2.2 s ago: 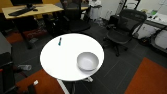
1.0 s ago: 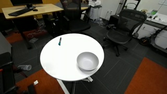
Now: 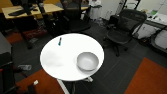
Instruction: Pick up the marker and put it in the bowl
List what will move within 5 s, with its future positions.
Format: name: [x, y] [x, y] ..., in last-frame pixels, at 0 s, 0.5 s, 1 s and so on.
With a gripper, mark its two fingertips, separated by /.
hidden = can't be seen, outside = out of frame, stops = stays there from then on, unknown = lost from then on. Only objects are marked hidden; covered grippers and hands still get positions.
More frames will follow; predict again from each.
gripper: [44, 13]/[30, 14] [51, 20]/[39, 21] [55, 26]/[44, 27] [59, 28]/[48, 29] [62, 29]/[53, 30] [63, 31]/[54, 32] [64, 34]/[55, 35] [65, 37]/[56, 38] [64, 38]/[56, 39] [63, 40]/[57, 40] [62, 41]/[60, 41]

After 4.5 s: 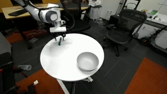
teal marker: [60, 41] [62, 39] [64, 37] [67, 34] [74, 32] [81, 31] [86, 34] [87, 41] [86, 49] [86, 55] [87, 60]
gripper: [63, 40]/[56, 40] [62, 41]/[59, 41] [63, 40]/[61, 40] [68, 33]/[66, 34] [78, 26]/[76, 26] [86, 26]/[84, 26] [90, 32]/[88, 31] [91, 40]/[89, 39] [90, 48]/[88, 47] [89, 54]/[87, 53] [88, 58]/[86, 57]

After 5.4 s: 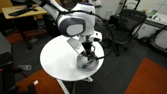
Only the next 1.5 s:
gripper: [89, 60]/[84, 56] [92, 56]/[84, 50] [89, 48]/[81, 42] [86, 45]/[78, 39]

